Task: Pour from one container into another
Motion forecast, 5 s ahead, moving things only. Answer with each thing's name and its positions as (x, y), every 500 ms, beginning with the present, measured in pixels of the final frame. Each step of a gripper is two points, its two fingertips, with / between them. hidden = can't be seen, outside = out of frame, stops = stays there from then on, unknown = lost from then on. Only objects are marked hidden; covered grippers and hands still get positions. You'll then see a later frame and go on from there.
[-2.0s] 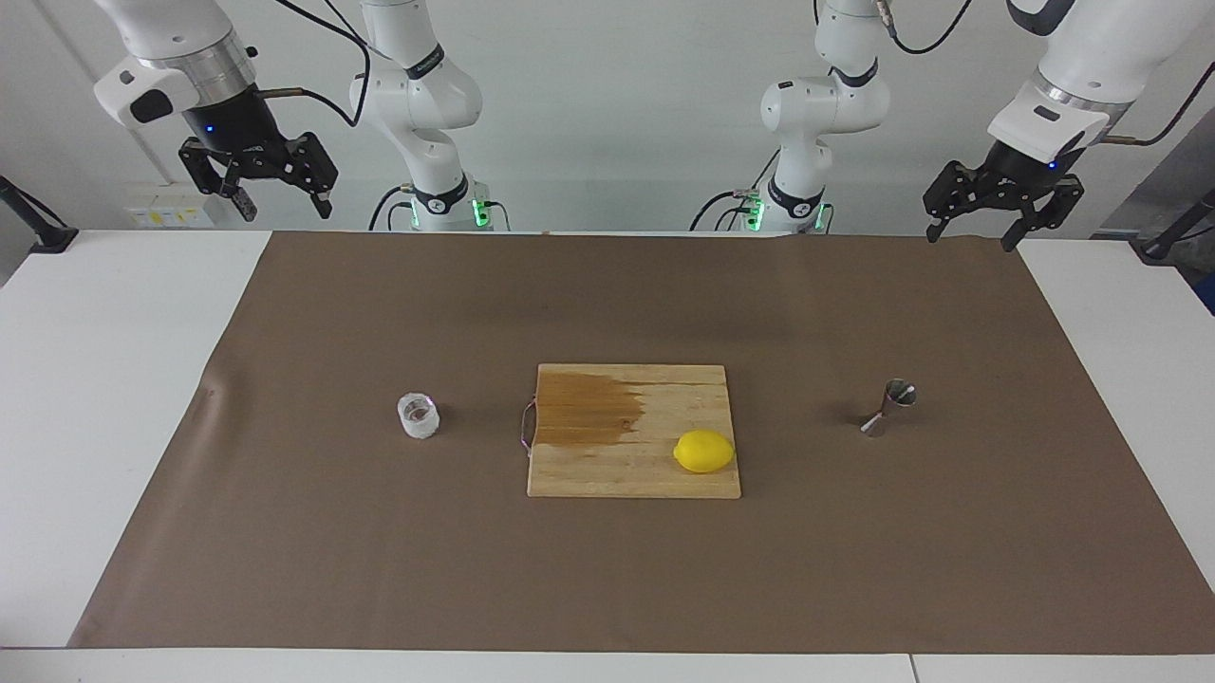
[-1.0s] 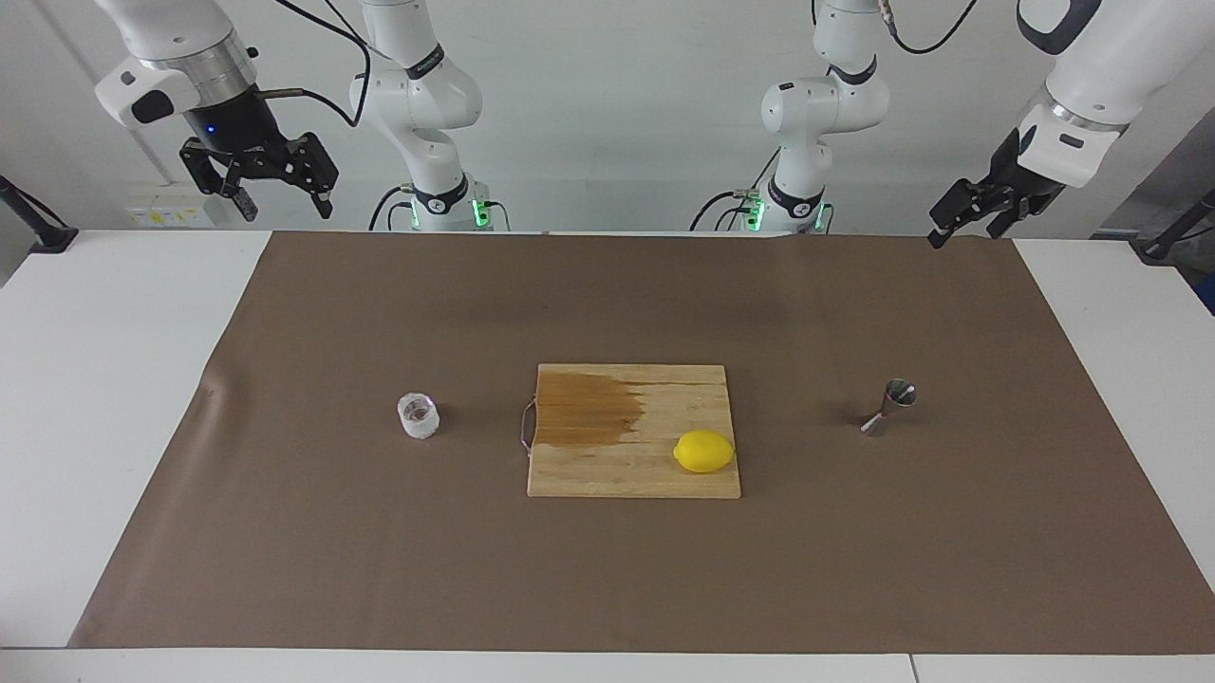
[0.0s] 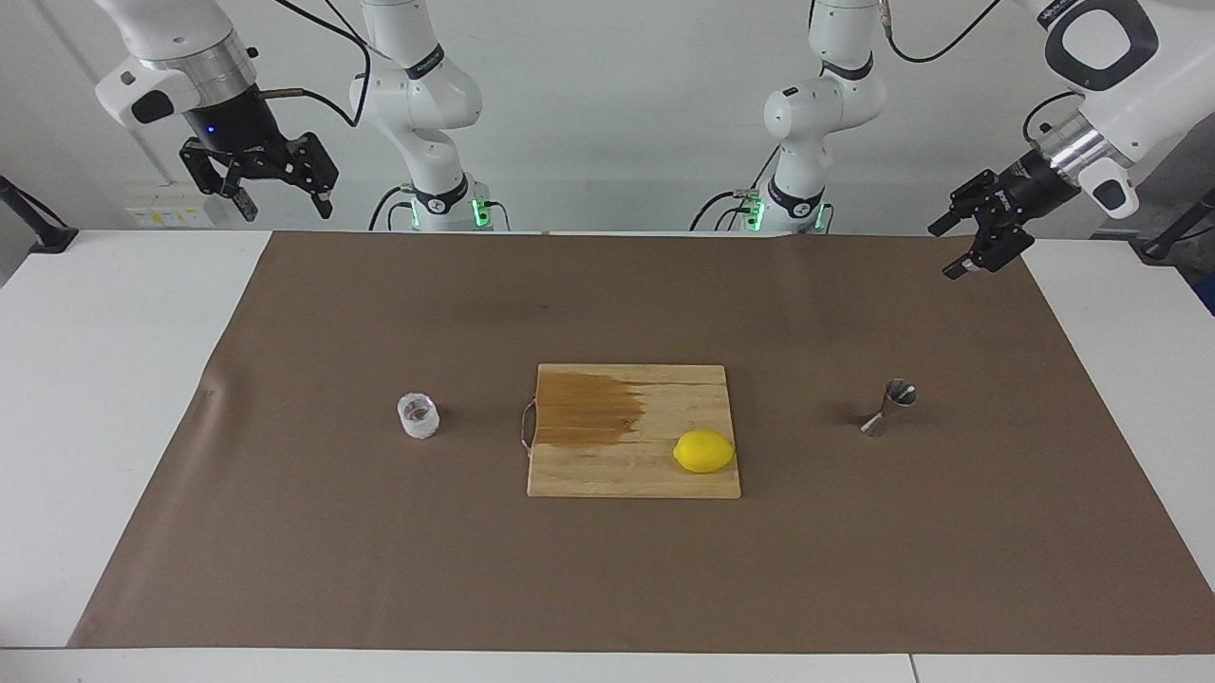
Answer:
robot's left gripper: (952, 273)/(937, 233) (972, 337)/(937, 292) (960, 380)/(919, 333) (939, 396)/(902, 350) (931, 406)/(891, 363) (922, 414)/(881, 373) (920, 416)/(879, 375) (915, 415)/(878, 377) (909, 413)/(879, 383) stops

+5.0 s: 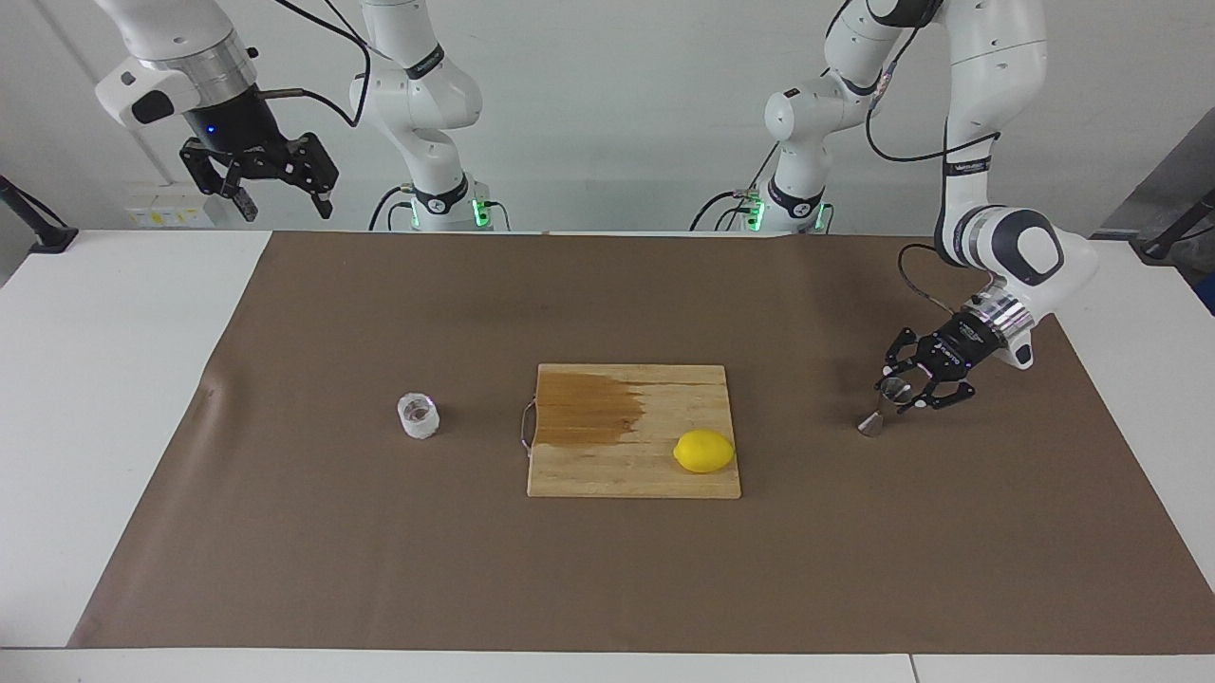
metal jigger: (883, 406) (849, 406) (769, 405) (694, 400) (656, 389) (622, 393) (602, 401) stops
robot's left gripper: (901, 412)/(880, 391) (865, 414)/(845, 389) (793, 410)/(773, 384) (715, 409)/(694, 385) (673, 398)/(652, 376) (632, 403)/(613, 380) (607, 414)/(590, 392) (605, 415)/(588, 393) (602, 414)/(585, 392) (606, 417)/(583, 387) (615, 420)/(582, 377)

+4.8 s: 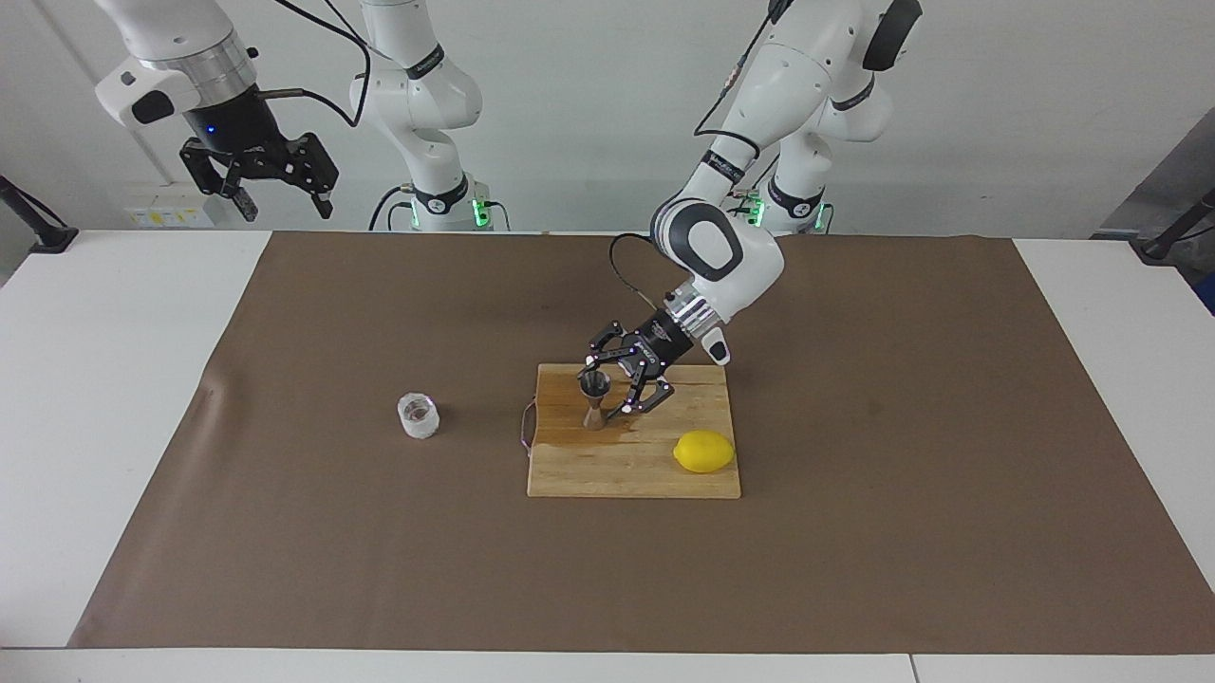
robot's left gripper: (610, 418)/(582, 382) (615, 418)/(581, 375) (625, 406)/(587, 365) (669, 427)/(629, 385) (727, 434)/(701, 389) (818, 427)/(814, 390) (862, 426)/(883, 397) (913, 406)/(965, 393) (942, 319)/(1004, 311) (929, 269)/(991, 261) (914, 260)/(977, 253)
robot's right gripper: (255, 215)/(325, 213) (255, 215)/(325, 213) (256, 215)/(326, 212) (263, 204)/(334, 192) (262, 247)/(324, 212) (291, 316)/(334, 270) (337, 396)/(360, 345) (387, 430)/(401, 380) (409, 445)/(421, 397) (424, 446)/(433, 400) (429, 437)/(434, 412)

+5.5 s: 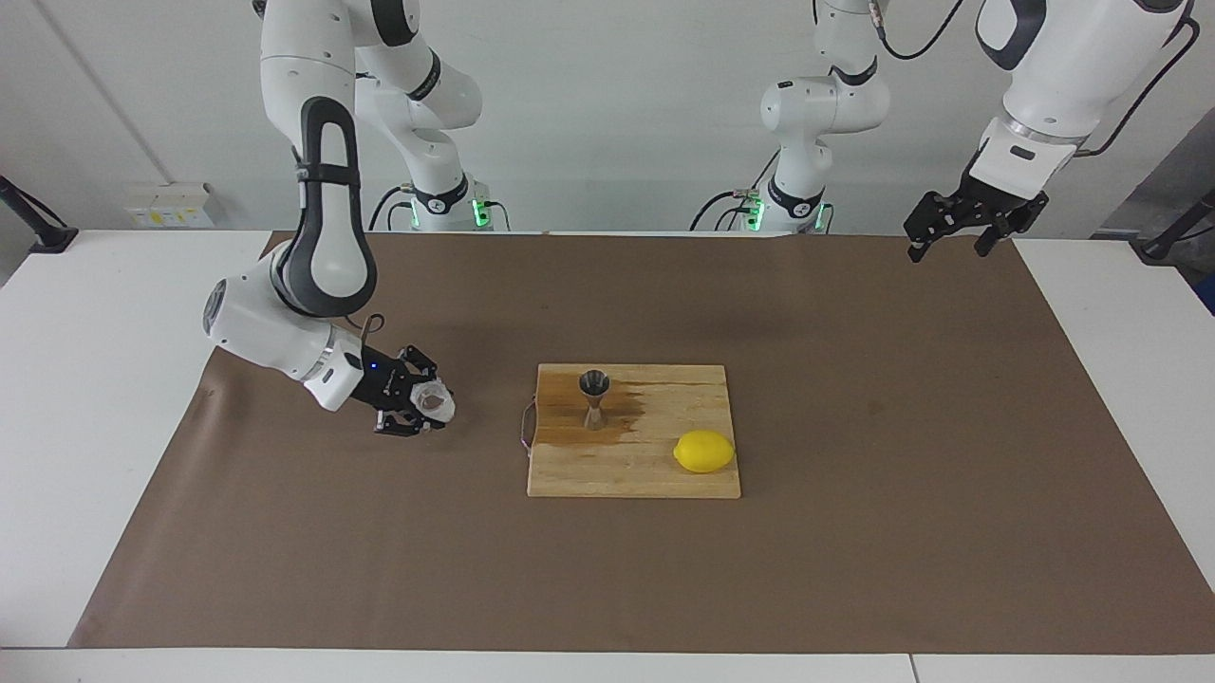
small clear glass cup: (433, 402) (484, 376) (539, 362) (569, 357) (574, 358) (574, 361) (578, 362) (568, 362) (540, 362) (467, 380) (421, 388)
robot's right gripper: (442, 427)/(448, 400) (490, 399)/(500, 371) (541, 387)/(553, 360) (560, 384)/(571, 359) (562, 386)/(573, 361) (564, 390)/(574, 365) (573, 389)/(581, 363) (570, 388)/(578, 361) (543, 393)/(549, 366) (470, 410)/(475, 385) (427, 412)/(430, 389)

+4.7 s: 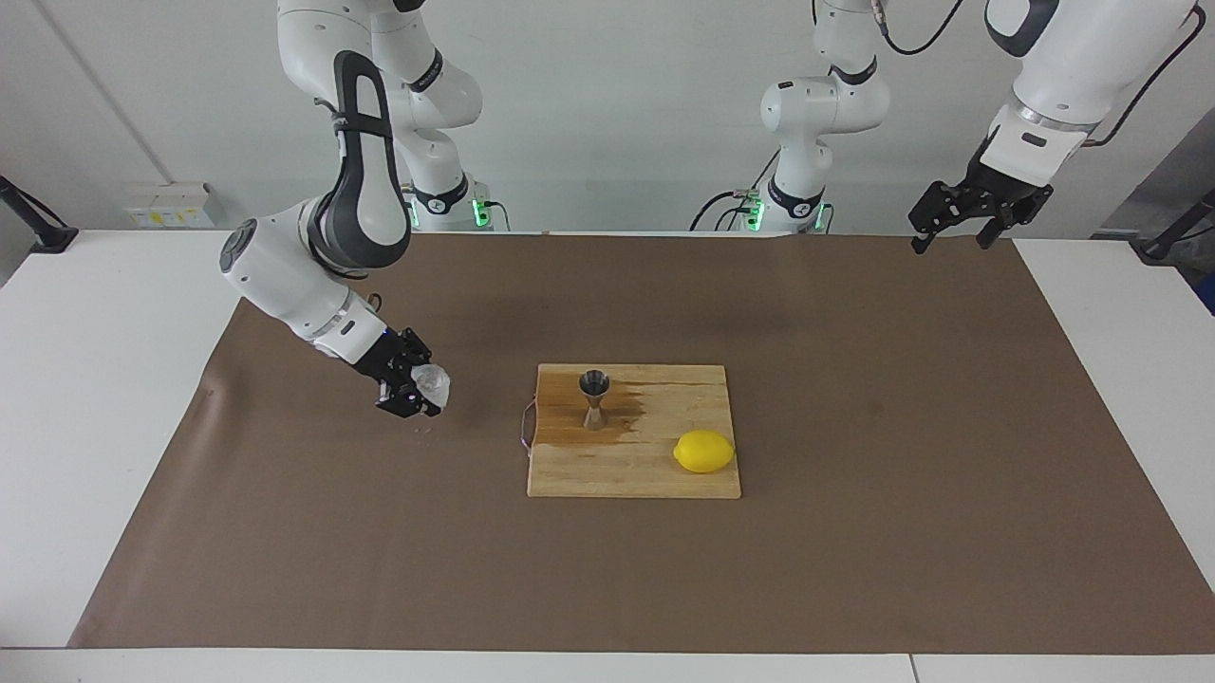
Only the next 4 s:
small clear glass cup: (429, 385) (414, 391) (410, 400) stops
robot's right gripper: (438, 413)/(442, 389) (426, 415)/(429, 393) (422, 423)/(426, 400) (421, 425)/(425, 399) (422, 427)/(434, 384) (410, 400)/(432, 353) (369, 362)/(408, 320) (323, 303)/(382, 277) (293, 247)/(358, 247)

